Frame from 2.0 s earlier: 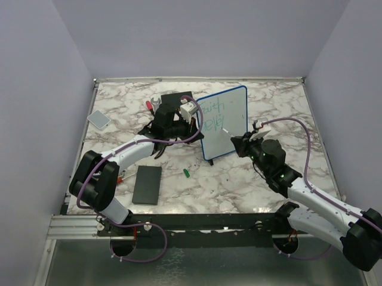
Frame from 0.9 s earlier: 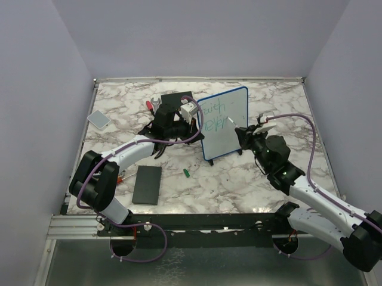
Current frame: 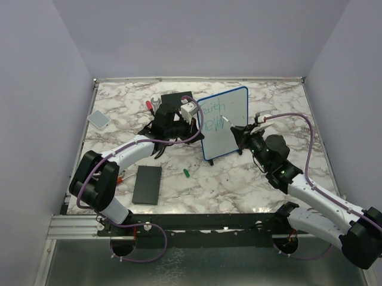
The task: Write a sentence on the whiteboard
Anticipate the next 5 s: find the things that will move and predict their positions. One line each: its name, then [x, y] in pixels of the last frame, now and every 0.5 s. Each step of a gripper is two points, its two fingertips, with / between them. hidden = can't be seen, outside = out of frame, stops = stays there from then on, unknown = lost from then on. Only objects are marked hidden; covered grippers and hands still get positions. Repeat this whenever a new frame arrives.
white marker pen: [230, 124] [231, 123] [232, 123] [233, 123] [234, 125] [239, 126] [242, 124] [242, 118] [240, 117] [239, 130] [237, 136]
robot's right gripper: [233, 126]/[234, 126] [234, 126]/[235, 125] [235, 125]/[237, 125] [235, 126]/[236, 126] [236, 128]/[237, 128] [242, 129]/[243, 129] [244, 128]/[245, 127] [245, 120]/[246, 120] [241, 118]/[243, 118] [240, 135]/[241, 135] [239, 138]/[241, 137]

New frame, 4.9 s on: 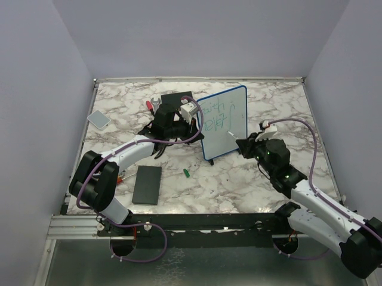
white marker pen: [236, 138] [238, 130] [238, 126] [240, 125] [243, 123] [252, 122] [250, 124] [245, 126] [242, 125] [241, 127] [241, 127]
robot's right gripper: [238, 139]/[239, 139] [239, 133]/[240, 133] [239, 129]/[240, 129] [242, 127]/[244, 127] [245, 125]/[247, 125] [254, 124]/[255, 124] [250, 130]/[252, 129] [245, 130]/[246, 130] [244, 127]/[245, 126] [242, 129]/[244, 129] [243, 131]/[245, 131]

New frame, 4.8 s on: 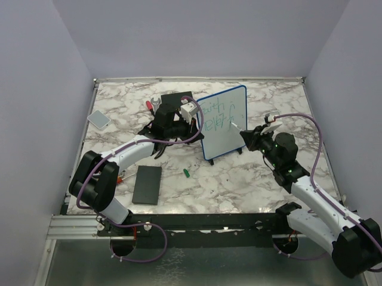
white marker pen: [240, 129] [241, 125] [242, 124] [243, 126] [244, 126] [245, 124] [244, 125] [245, 127] [245, 124] [245, 120] [246, 116]
robot's right gripper: [242, 131]/[244, 131] [244, 130]/[245, 130] [245, 125]/[246, 125] [245, 130]/[246, 129] [247, 130]/[248, 129] [247, 127]/[248, 126] [246, 128]/[248, 128] [248, 130]/[249, 130] [247, 125]/[249, 125] [246, 123]/[247, 123] [249, 119]/[250, 119]

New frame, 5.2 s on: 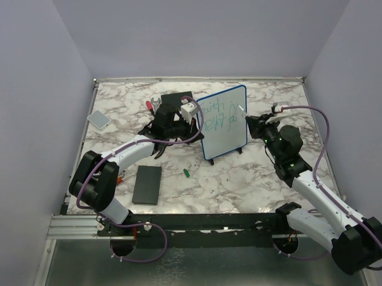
white marker pen: [246, 114] [247, 116] [246, 126] [247, 123] [247, 115] [246, 112] [245, 117] [246, 124] [245, 128] [246, 129] [249, 122]
robot's right gripper: [248, 116]/[250, 116] [249, 118]/[250, 118] [248, 131]/[249, 131] [249, 128]/[251, 128] [249, 117]/[250, 116] [248, 115]/[249, 115] [248, 119]/[249, 119] [248, 126]/[249, 126] [248, 131]/[249, 130] [249, 131]/[250, 131] [252, 125]/[253, 124]

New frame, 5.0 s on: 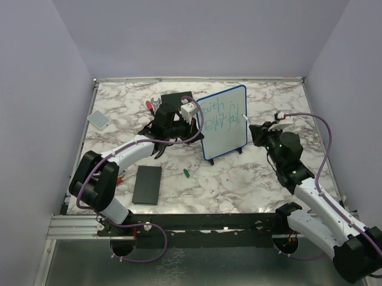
white marker pen: [249, 122] [250, 117] [248, 119] [248, 123] [249, 126] [247, 130] [248, 132] [249, 132] [249, 131] [252, 129] [257, 132]
robot's right gripper: [252, 125]/[253, 125] [252, 119]/[253, 119] [250, 120]/[251, 119] [249, 126]/[250, 126] [251, 128]/[252, 128] [248, 132]/[249, 132] [249, 134]/[251, 134] [251, 135]/[253, 135] [250, 133]/[252, 133] [254, 131]/[255, 131] [258, 135]/[260, 135]

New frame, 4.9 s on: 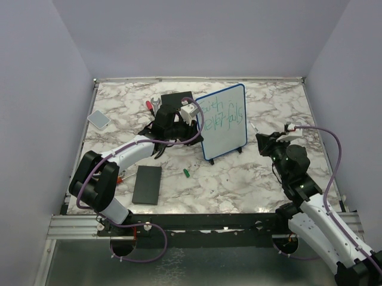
white marker pen: [257, 132] [257, 132] [255, 133] [252, 134] [251, 136] [251, 137] [250, 138] [244, 143] [234, 156] [224, 169] [219, 175]
green marker cap: [186, 173] [186, 173] [186, 173] hidden hidden hidden hidden hidden hidden hidden [204, 178]
robot's left gripper: [201, 136]/[203, 138] [193, 139]/[201, 146] [185, 151]/[197, 157] [181, 171]/[193, 171] [184, 173]/[194, 173] [197, 176]/[205, 180] [199, 176]/[202, 178] [198, 177]/[198, 177] [199, 172]/[199, 172] [199, 178]/[199, 178] [202, 179]/[202, 179]
robot's right gripper: [259, 134]/[260, 134] [259, 135]/[260, 135] [257, 135]/[258, 135] [254, 137]/[255, 137] [252, 139]/[253, 139] [252, 139]/[253, 139] [252, 139]/[253, 139] [245, 143]/[246, 143] [228, 163]/[229, 162] [228, 172]/[228, 171] [228, 173]/[228, 173]

